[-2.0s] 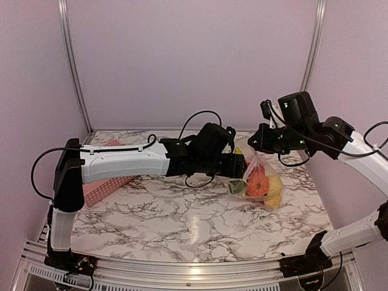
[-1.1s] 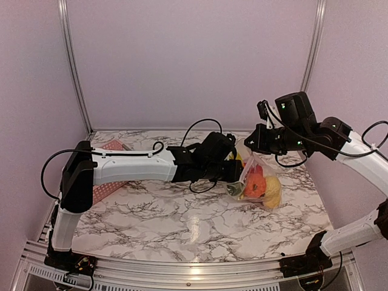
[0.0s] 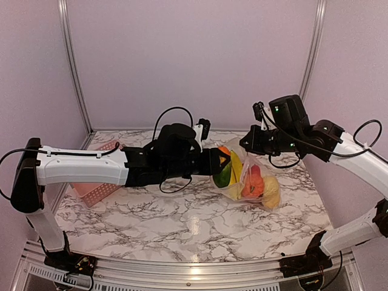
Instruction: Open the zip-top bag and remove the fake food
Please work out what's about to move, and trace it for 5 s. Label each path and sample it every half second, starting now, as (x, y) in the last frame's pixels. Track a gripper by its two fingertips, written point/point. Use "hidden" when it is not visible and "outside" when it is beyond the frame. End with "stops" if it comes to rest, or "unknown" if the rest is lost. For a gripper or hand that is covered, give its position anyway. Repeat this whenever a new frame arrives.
clear zip-top bag: (246, 176) (243, 176) (243, 176) (243, 176) (243, 176) (243, 176) (243, 176) (247, 177) (250, 179) (254, 181) (258, 183)
green and orange mango: (222, 167) (185, 143) (132, 140) (125, 151) (123, 162) hidden hidden hidden hidden hidden hidden
small orange pumpkin: (252, 186) (250, 187) (250, 187) (250, 187) (250, 187) (250, 187) (250, 187) (250, 187) (253, 188) (256, 189) (260, 190)
yellow bananas: (234, 173) (230, 174) (230, 174) (230, 174) (230, 174) (230, 174) (231, 174) (232, 174) (235, 177) (238, 180) (241, 184)
robot's left gripper: (217, 159)/(229, 159) (176, 136)/(188, 132) (122, 135)/(132, 129) (115, 152)/(126, 146) (113, 150)/(131, 140) (164, 151)/(181, 146) (213, 161)/(227, 158) (233, 175)/(246, 173) (235, 181)/(251, 180) (238, 187)/(256, 185) (246, 190)/(258, 187)
robot's right gripper: (240, 143)/(240, 143) (237, 145)/(237, 145) (237, 145)/(237, 145) (236, 144)/(236, 144) (236, 144)/(236, 144) (236, 143)/(236, 143) (235, 143)/(235, 143) (235, 144)/(235, 144) (235, 146)/(235, 146) (235, 150)/(235, 150) (235, 151)/(235, 151)

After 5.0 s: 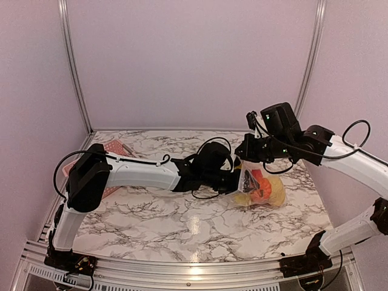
clear zip-top bag: (258, 183) (258, 183) (259, 184) (259, 186) (258, 186) (257, 186) (253, 188) (249, 189) (247, 188) (245, 188) (242, 187)
small orange pumpkin: (260, 190) (261, 190) (261, 191) (260, 191) (259, 191) (256, 191) (250, 193) (242, 194) (241, 190) (236, 191) (227, 189)
red and orange mango: (258, 182) (258, 182) (258, 183) (257, 183) (255, 182) (253, 180) (248, 181) (242, 182) (242, 182) (241, 183) (240, 185)
yellow bananas: (241, 184) (242, 185) (242, 187) (242, 188) (241, 188) (239, 188) (235, 190) (231, 191) (231, 190) (229, 190) (225, 188)
pale yellow cabbage: (273, 186) (273, 186) (273, 186) (273, 187) (271, 186) (269, 185) (265, 184) (260, 183) stops
robot's left gripper: (247, 190)/(258, 188) (249, 190)/(258, 188) (249, 193)/(257, 191) (249, 194)/(257, 192) (248, 194)/(257, 192) (243, 196)/(259, 192) (237, 200)/(254, 196) (228, 203)/(246, 197) (229, 198)/(245, 191) (229, 196)/(243, 190) (217, 192)/(231, 187)
robot's right gripper: (235, 152)/(235, 152) (236, 152)/(236, 152) (248, 148)/(258, 151) (271, 179)/(273, 180) (272, 189)/(272, 189) (263, 188)/(264, 188) (260, 189)/(262, 189) (255, 197)/(257, 197) (248, 198)/(254, 198) (251, 197)/(253, 197) (253, 194)/(256, 194)

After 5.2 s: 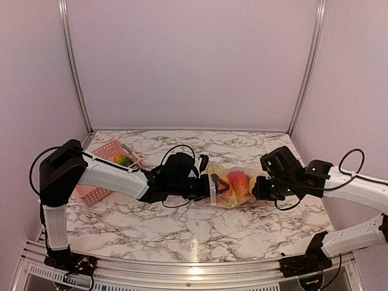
small orange pumpkin: (222, 188) (218, 194) (219, 198) (219, 199) (219, 199) (219, 199) (211, 201) (203, 195) (171, 168) (129, 158) (109, 160)
robot's left gripper: (214, 192)/(228, 188) (210, 198)/(225, 195) (213, 201)/(227, 200) (213, 200)/(228, 199) (213, 200)/(228, 199) (213, 200)/(228, 199) (205, 201)/(220, 200) (198, 196)/(211, 192) (168, 171)/(182, 165) (115, 156)/(129, 145) (101, 165)/(114, 154)
robot's right gripper: (253, 191)/(256, 192) (236, 169)/(242, 170) (202, 170)/(209, 170) (205, 175)/(211, 174) (206, 176)/(212, 176) (211, 177)/(211, 177) (218, 177)/(218, 177) (219, 179)/(219, 179) (218, 175)/(218, 175) (222, 168)/(222, 168) (225, 163)/(225, 163)

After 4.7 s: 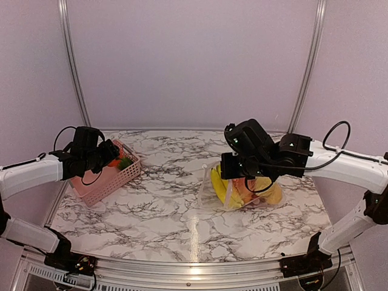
small orange pumpkin: (112, 156) (108, 163) (107, 166) (110, 171) (111, 175) (112, 175) hidden hidden hidden hidden hidden
robot's left gripper: (105, 160)/(118, 149) (101, 167)/(114, 156) (100, 170)/(113, 160) (97, 171)/(114, 158) (104, 151)/(123, 138) (149, 164)/(169, 154) (186, 168)/(208, 159) (205, 181)/(226, 174) (217, 183)/(237, 176) (219, 187)/(239, 180) (204, 179)/(225, 172)
robot's right gripper: (223, 166)/(223, 166) (226, 161)/(226, 161) (227, 159)/(227, 159) (227, 160)/(227, 160) (227, 159)/(227, 159) (227, 155)/(227, 155) (226, 155)/(226, 155) (226, 155)/(226, 155) (225, 155)/(225, 155) (225, 156)/(225, 156) (222, 157)/(222, 157)

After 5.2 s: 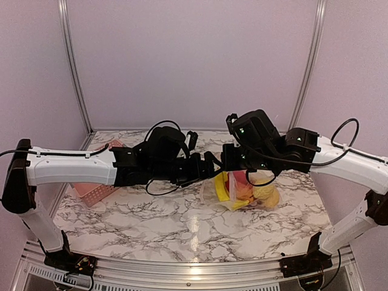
robot's left gripper: (203, 176)/(224, 168) (212, 182)/(232, 175) (214, 190)/(231, 185) (206, 191)/(221, 187) (215, 189)/(231, 185) (223, 186)/(238, 182) (223, 185)/(241, 181) (220, 187)/(241, 183) (223, 187)/(237, 184) (223, 187)/(236, 184) (223, 191)/(239, 185)
robot's right gripper: (222, 157)/(222, 157) (221, 156)/(221, 156) (220, 156)/(220, 156) (219, 159)/(219, 159) (219, 159)/(219, 159) (218, 159)/(218, 159) (223, 160)/(223, 160) (226, 163)/(226, 163) (226, 167)/(226, 167) (222, 165)/(222, 165) (221, 165)/(221, 165)

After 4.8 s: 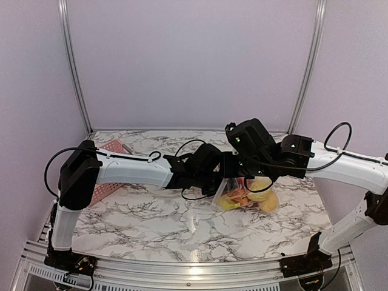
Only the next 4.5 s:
red and orange mango: (234, 186) (234, 187) (235, 188) (235, 188) (235, 188) (234, 188) (230, 187) (221, 184) (202, 178) (163, 161)
robot's left gripper: (223, 190)/(239, 185) (223, 195)/(239, 189) (224, 196)/(240, 189) (226, 193)/(238, 188) (227, 194)/(241, 188) (228, 193)/(239, 188) (222, 187)/(232, 183) (212, 183)/(223, 180) (193, 175)/(204, 172) (153, 158)/(163, 153)

